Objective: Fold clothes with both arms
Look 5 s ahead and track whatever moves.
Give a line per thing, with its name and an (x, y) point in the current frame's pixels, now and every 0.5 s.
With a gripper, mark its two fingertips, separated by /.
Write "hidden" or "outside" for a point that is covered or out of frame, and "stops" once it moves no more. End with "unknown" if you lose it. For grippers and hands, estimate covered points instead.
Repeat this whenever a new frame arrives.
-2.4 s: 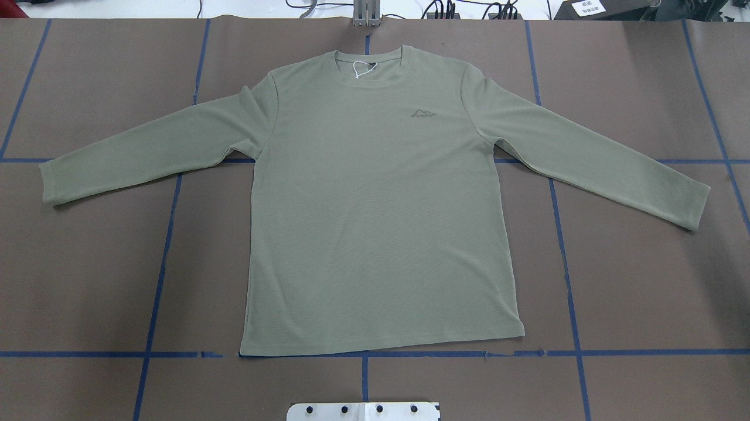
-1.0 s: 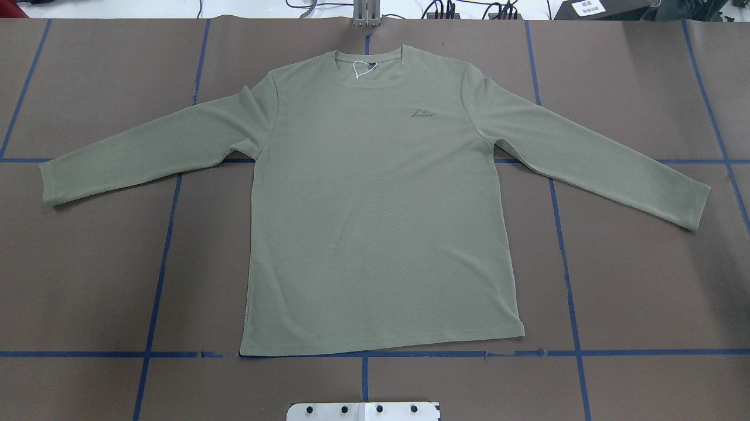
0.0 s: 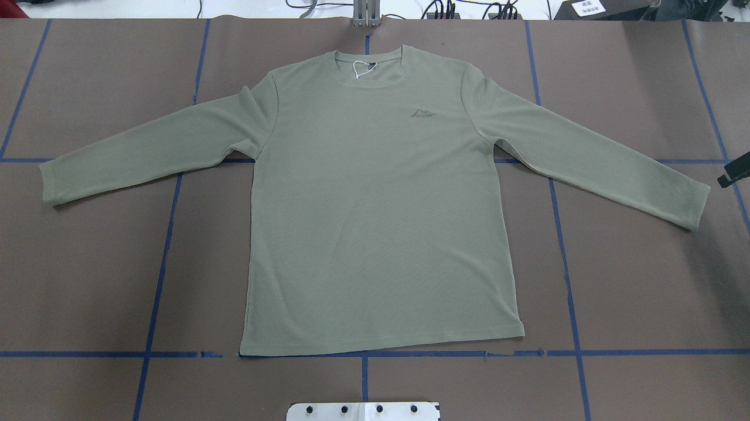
green long-sleeve shirt: (376, 196) (376, 196) (376, 196) (376, 196) (376, 196) (376, 196) (375, 195) (364, 195) (351, 197) stops
robot's right gripper: (724, 184)/outside (702, 192)/(738, 193) (693, 195)/(723, 197) (693, 196)/(714, 198) (699, 195)/(700, 195) (692, 184)/(693, 184) (652, 154)/(654, 154) (553, 108)/(554, 109) (394, 87)/(395, 88) (284, 104)/(285, 104) (270, 110)/(283, 114)

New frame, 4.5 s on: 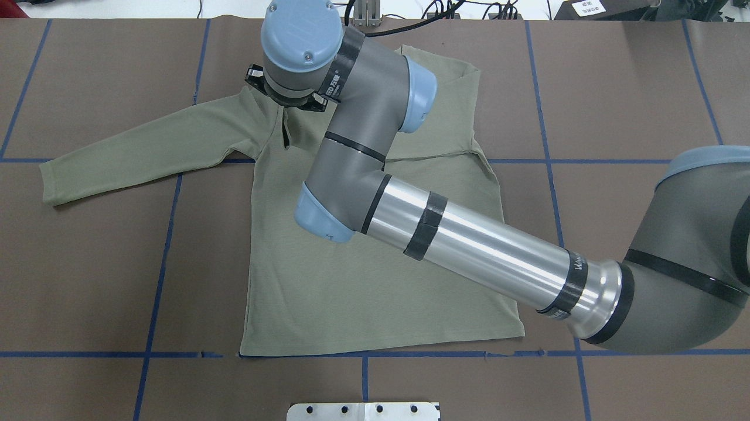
robot's left gripper: outside outside outside outside outside (18, 174)/(50, 175) (31, 176)/(59, 177) (37, 175)/(62, 176) (37, 177)/(60, 178) (39, 175)/(55, 176) (49, 174)/(49, 174)
robot's right gripper: (286, 102)/(288, 103) (272, 110)/(284, 114) (246, 109)/(275, 119) (297, 99)/(340, 118) (424, 103)/(465, 122) (488, 106)/(529, 124) (494, 107)/(535, 125) (494, 106)/(535, 123) (496, 106)/(537, 124) stops

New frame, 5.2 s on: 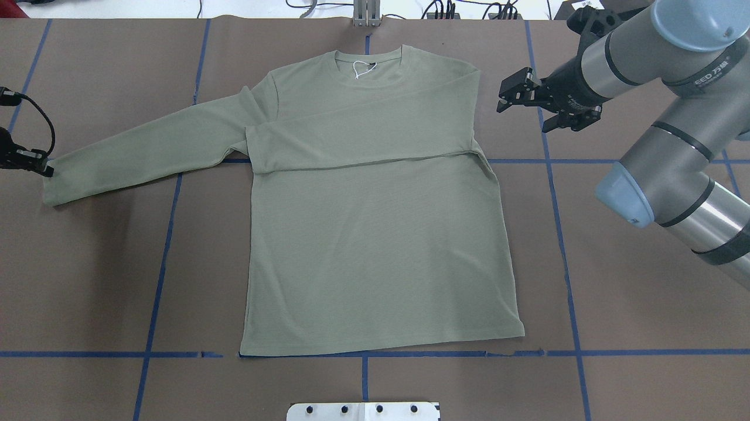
green long-sleeve shirt: (348, 200) (348, 200) (348, 200) (348, 200) (348, 200) (348, 200) (354, 200) (363, 202) (374, 205) stops
robot's left gripper: (50, 173)/(50, 173) (40, 172)/(59, 173) (38, 174)/(57, 175) (39, 173)/(58, 174) (46, 173)/(55, 173) (63, 163)/(63, 163) (120, 127)/(120, 127) (267, 116)/(267, 115) (399, 101)/(399, 101) (458, 142)/(458, 141) (457, 142)/(457, 142)
robot's right gripper: (500, 109)/(541, 128) (500, 109)/(541, 127) (500, 109)/(542, 127) (500, 108)/(541, 127) (500, 107)/(541, 126) (504, 110)/(545, 129) (531, 113)/(573, 131) (597, 113)/(641, 125) (659, 114)/(704, 121) (685, 114)/(729, 120) (688, 114)/(733, 121)

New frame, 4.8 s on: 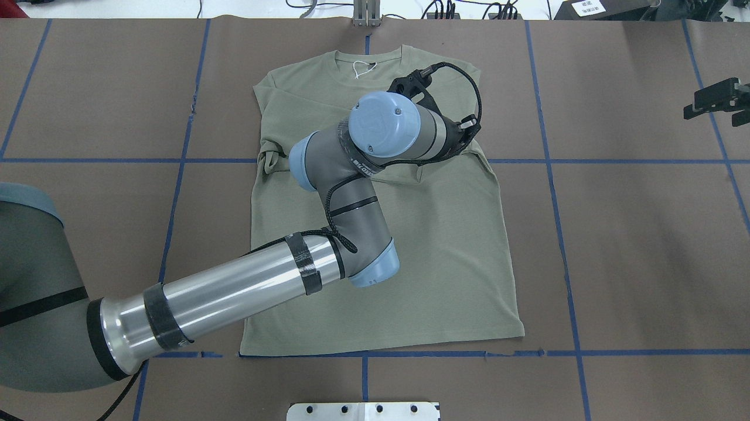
robot's left gripper: (459, 146)/(459, 146) (462, 134)/(462, 133) (476, 118)/(477, 118) (477, 119)/(482, 116) (482, 124)/(507, 108) (451, 144)/(477, 130) (375, 169)/(401, 159) (332, 186)/(357, 176) (321, 189)/(347, 179) (311, 192)/(339, 181) (304, 194)/(333, 182)
robot's right gripper: (687, 114)/(732, 121) (689, 114)/(733, 121) (690, 114)/(734, 121) (691, 117)/(736, 124) (685, 115)/(729, 123) (620, 140)/(664, 156) (532, 200)/(574, 223) (501, 280)/(538, 307) (505, 314)/(542, 342) (505, 320)/(539, 346) (501, 321)/(533, 345)

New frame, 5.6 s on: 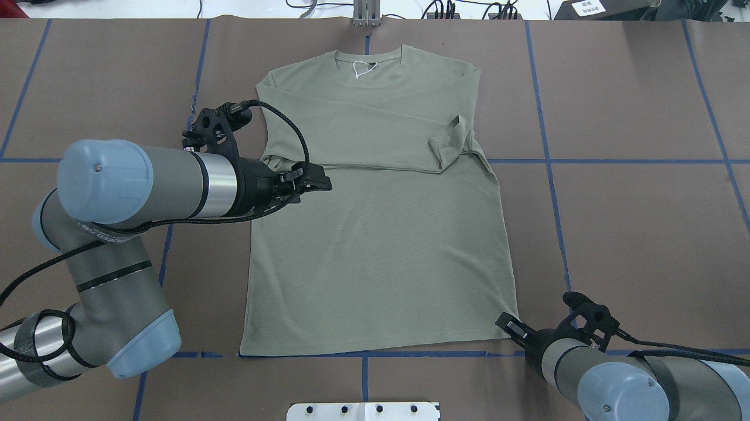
robot's left gripper: (299, 195)/(328, 184) (296, 196)/(326, 184) (295, 196)/(324, 184) (288, 199)/(317, 187) (277, 205)/(308, 192) (265, 261)/(291, 250) (229, 321)/(268, 304) (226, 352)/(265, 333) (231, 355)/(263, 340) (233, 351)/(259, 339) (245, 346)/(249, 344)
robot's right gripper: (504, 322)/(531, 343) (506, 322)/(530, 340) (507, 322)/(529, 339) (516, 329)/(519, 331) (515, 328)/(517, 328) (513, 332)/(514, 333) (512, 332)/(513, 333) (514, 331)/(516, 332) stops

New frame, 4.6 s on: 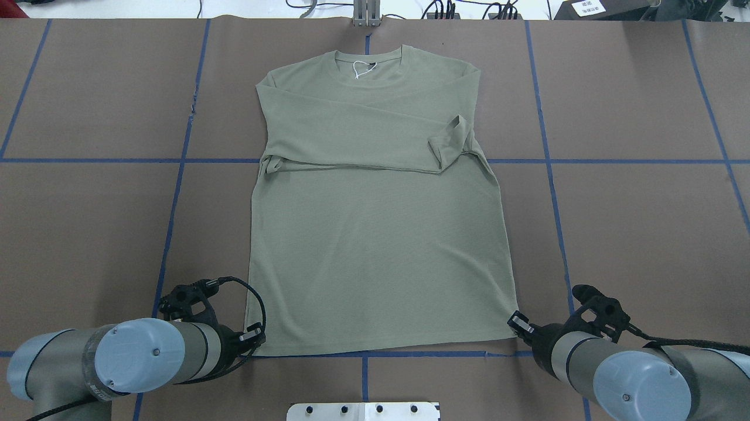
green long-sleeve shirt: (375, 206) (375, 206) (374, 208) (371, 218) (366, 248) (368, 249) (367, 219) (366, 188) (364, 167) (364, 162) (364, 160)
robot's left gripper: (234, 351)/(258, 339) (246, 345)/(248, 345) (249, 346)/(250, 345) (224, 372)/(225, 371) (218, 399)/(219, 398) (228, 383)/(230, 382) (246, 252)/(247, 251) (234, 155)/(235, 155) (230, 118)/(232, 117) (240, 106)/(241, 106) (240, 108)/(241, 107)
robot's right gripper: (519, 329)/(520, 330) (519, 329)/(520, 330) (517, 329)/(518, 330) (507, 356)/(508, 357) (519, 389)/(521, 390) (530, 366)/(531, 367) (521, 285)/(523, 286) (505, 190)/(506, 191) (501, 135)/(502, 136) (488, 116)/(489, 117) (486, 113)/(488, 114)

